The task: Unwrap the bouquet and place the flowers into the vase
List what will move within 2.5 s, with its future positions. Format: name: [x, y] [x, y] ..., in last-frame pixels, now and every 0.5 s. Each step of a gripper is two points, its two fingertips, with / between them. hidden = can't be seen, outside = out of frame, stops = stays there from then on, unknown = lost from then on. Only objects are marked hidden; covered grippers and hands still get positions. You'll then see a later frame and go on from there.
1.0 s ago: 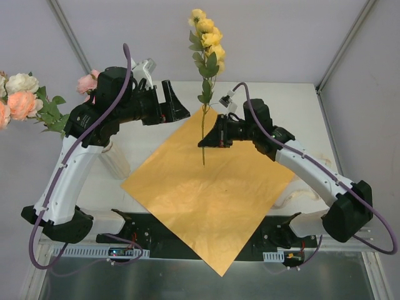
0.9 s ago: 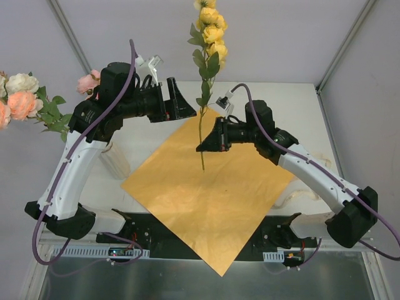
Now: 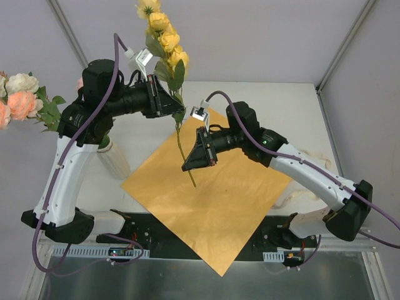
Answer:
yellow flower stem: [169, 61] [92, 66] [31, 65] [43, 50] [66, 58] [70, 99]
robot's left gripper: [182, 106]/[183, 106] [135, 100]/[136, 100] [56, 99]/[58, 99] [71, 88]/[72, 87] [74, 98]/[76, 97] [47, 118]/[81, 104]
robot's right gripper: [182, 168]/[182, 168] [195, 148]/[204, 143] [201, 147]/[210, 144] [201, 147]/[210, 144] [201, 148]/[210, 145] [208, 146]/[219, 143]

